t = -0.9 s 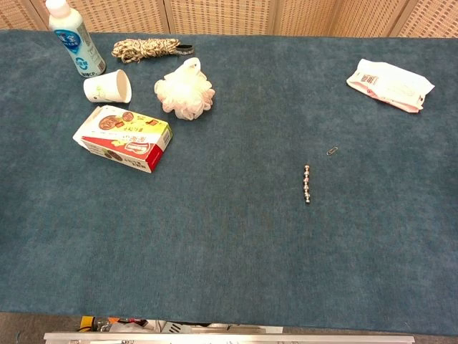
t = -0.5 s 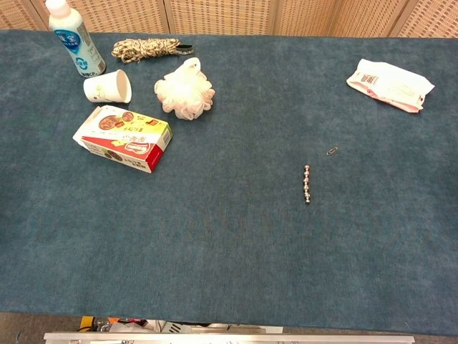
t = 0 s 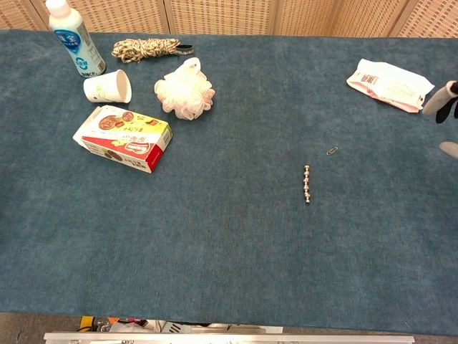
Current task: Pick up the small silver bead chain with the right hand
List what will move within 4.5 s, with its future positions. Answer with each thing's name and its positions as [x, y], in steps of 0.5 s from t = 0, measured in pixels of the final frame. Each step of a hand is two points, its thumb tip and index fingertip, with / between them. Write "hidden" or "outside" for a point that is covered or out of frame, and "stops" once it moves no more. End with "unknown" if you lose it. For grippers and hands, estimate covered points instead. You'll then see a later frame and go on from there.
small silver bead chain: [306, 184] [306, 184] [306, 184] [306, 184] [306, 184] [305, 185] [305, 186] [310, 173] [323, 158] [339, 146]
right robot hand: [441, 145]/[426, 112] [375, 171]/[354, 149] [338, 186]/[322, 172] [321, 195]/[306, 185] [316, 201]/[305, 193] [313, 201]/[304, 194] [308, 201]/[301, 194] [311, 187]/[305, 180] [321, 170]/[317, 163] [336, 157]/[333, 148]

